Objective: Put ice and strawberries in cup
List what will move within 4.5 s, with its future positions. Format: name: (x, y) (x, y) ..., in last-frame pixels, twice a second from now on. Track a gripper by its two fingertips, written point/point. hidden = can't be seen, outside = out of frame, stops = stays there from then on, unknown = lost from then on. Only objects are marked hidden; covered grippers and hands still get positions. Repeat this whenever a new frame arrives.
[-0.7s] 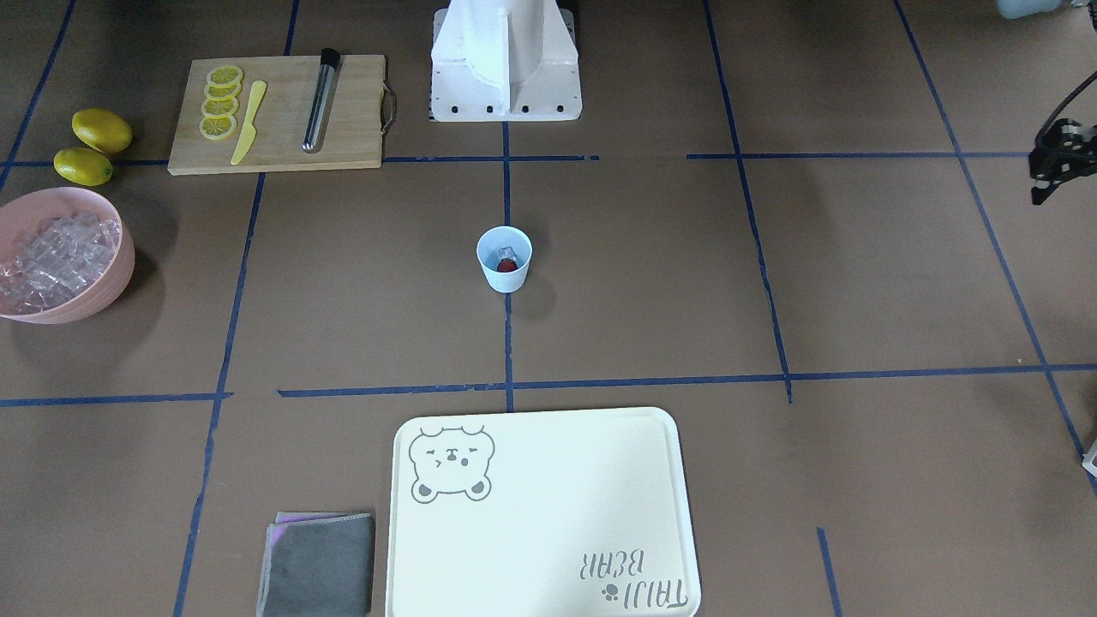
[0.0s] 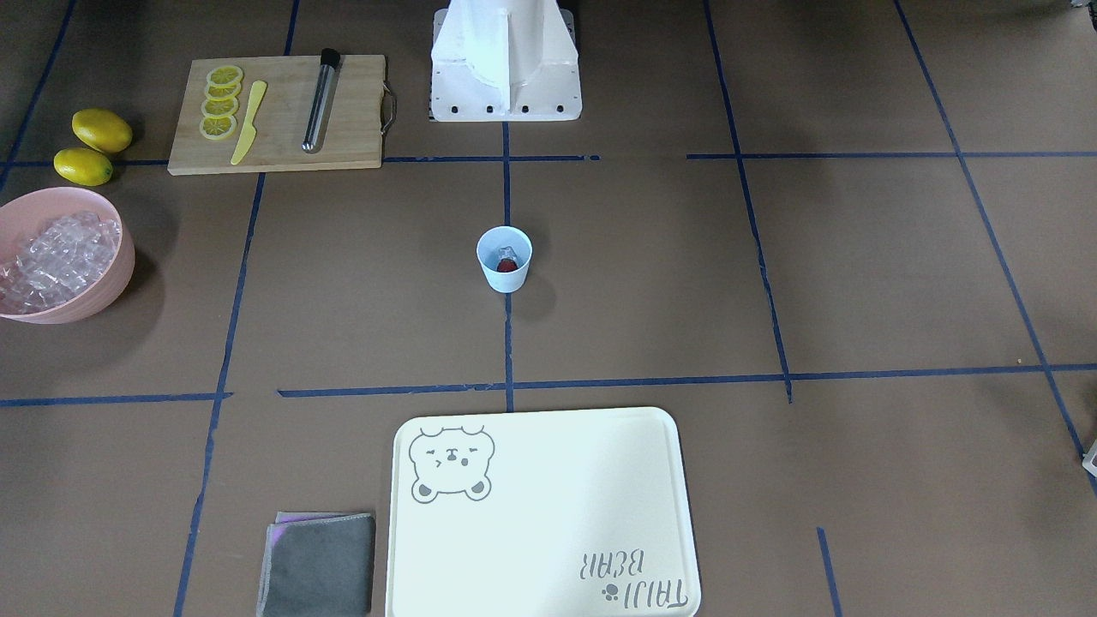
robot's left gripper: outside outside outside outside/(1079, 131) outside/(1080, 134) outside/(1095, 171) outside outside outside outside

